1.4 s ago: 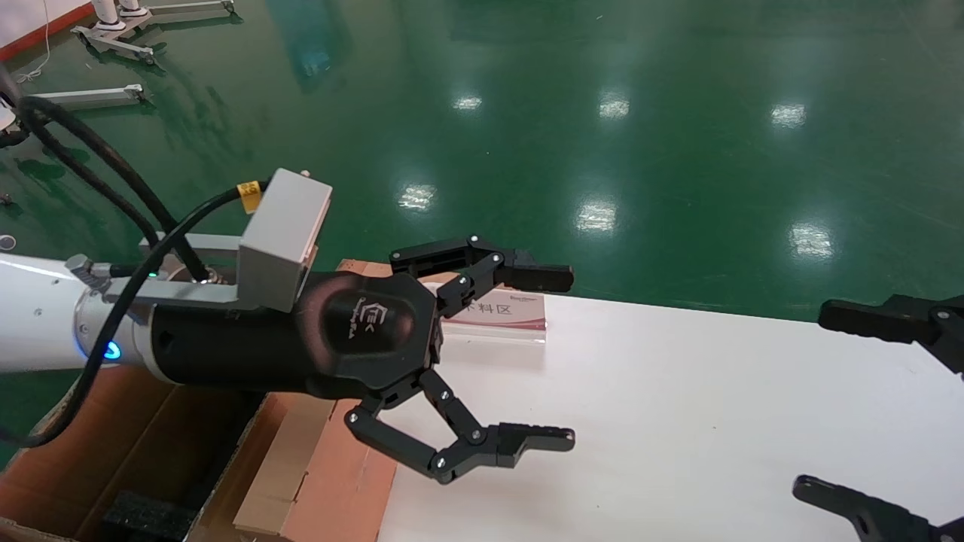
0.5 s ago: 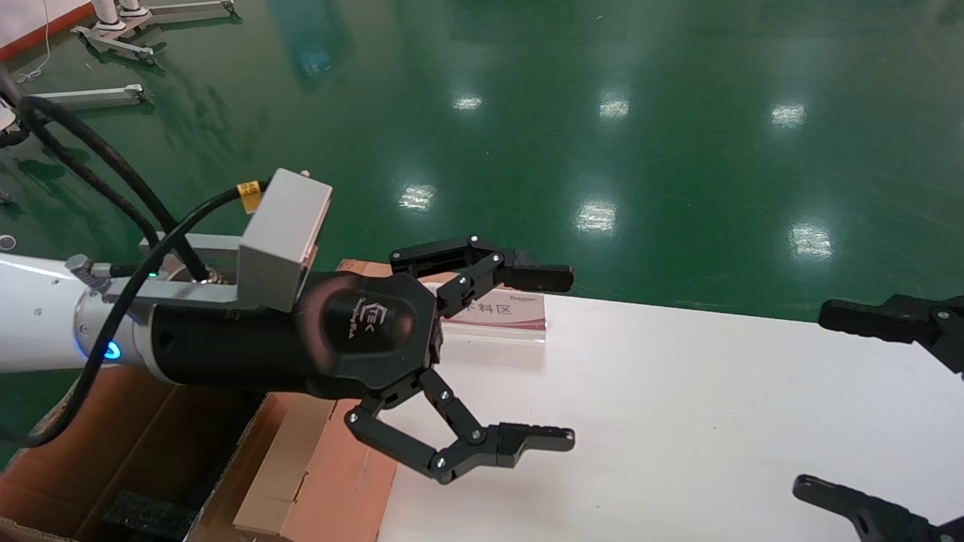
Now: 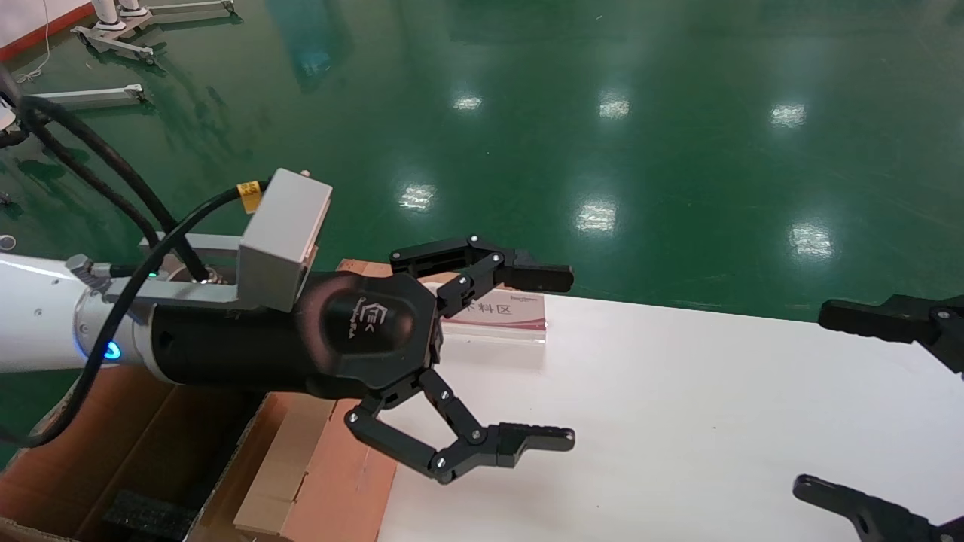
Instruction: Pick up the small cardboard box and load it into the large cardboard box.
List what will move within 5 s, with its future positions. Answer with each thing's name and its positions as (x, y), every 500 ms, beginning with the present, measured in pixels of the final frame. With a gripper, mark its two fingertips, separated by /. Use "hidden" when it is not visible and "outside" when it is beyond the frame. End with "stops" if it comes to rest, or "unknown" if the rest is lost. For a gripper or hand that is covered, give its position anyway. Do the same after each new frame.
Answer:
robot's left gripper: (556, 410)/(551, 271) (532, 434)/(534, 323) (491, 416)/(498, 326) (444, 414)/(447, 336) (396, 398)/(385, 335) (364, 408)/(342, 351) (334, 451)/(308, 393) (332, 473)/(305, 416) (327, 484)/(301, 427) (327, 483)/(302, 428) (326, 477)/(307, 436)
robot's right gripper: outside/(957, 365) outside/(957, 365) outside/(958, 365) outside/(958, 365) outside/(958, 365) outside/(958, 365) outside/(958, 365) outside/(958, 365) outside/(957, 365) outside/(951, 368) (923, 513)/(926, 383)

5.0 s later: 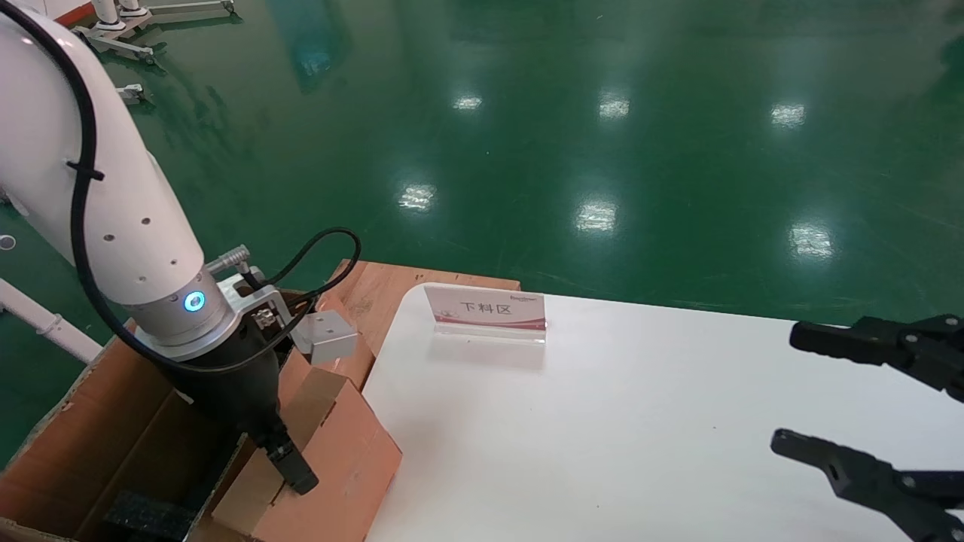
small cardboard box: (312, 468) (301, 375) (290, 282) (253, 222) (111, 290) (84, 335) (86, 373) (87, 396) (92, 390) (98, 385) (103, 390)
robot's left gripper: (326, 477)/(307, 436) (325, 464)/(316, 446) (335, 349)/(331, 343) (238, 207)/(234, 202) (85, 276)/(81, 271) (68, 343)/(63, 339) (89, 371)/(85, 368) (89, 382)/(84, 380) (105, 374)/(101, 372) (112, 372)/(108, 369) (115, 375)/(111, 373)
robot's right gripper: (923, 513)/(926, 383) (901, 462)/(904, 414) (899, 442)/(900, 431) (899, 441)/(899, 432) (899, 443)/(900, 429) (904, 472)/(907, 406) (929, 524)/(933, 378) outside/(955, 366) stops

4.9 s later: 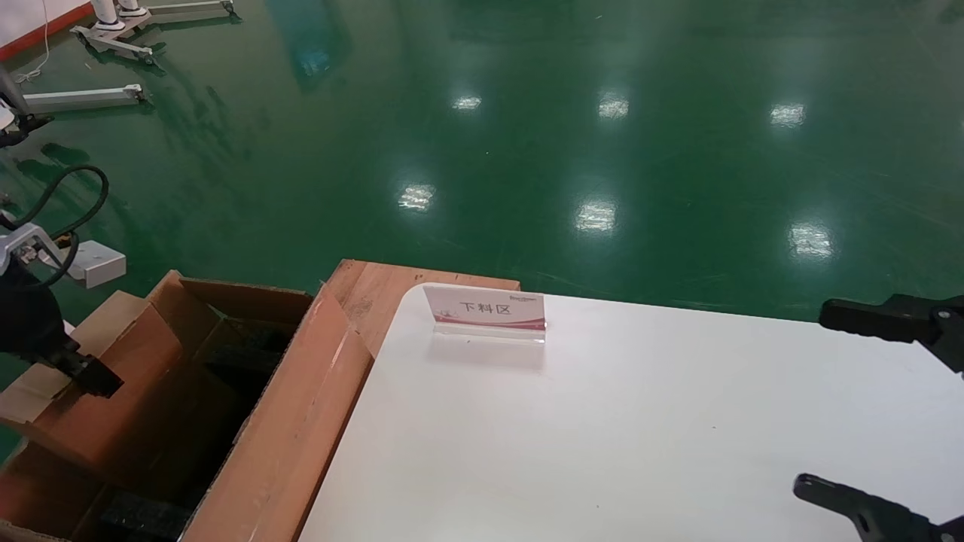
small cardboard box: (102, 388) (104, 395) (106, 401) (108, 408) (149, 426) (200, 448) stops
robot's left gripper: (114, 374)/(110, 371) (115, 386)/(111, 383) (112, 399)/(108, 396) (114, 400)/(106, 396) (120, 404)/(95, 391) (159, 379)/(121, 354) (268, 299)/(237, 262) (369, 308)/(346, 261) (488, 363)/(473, 298) (580, 411)/(570, 319) (603, 423)/(597, 301)

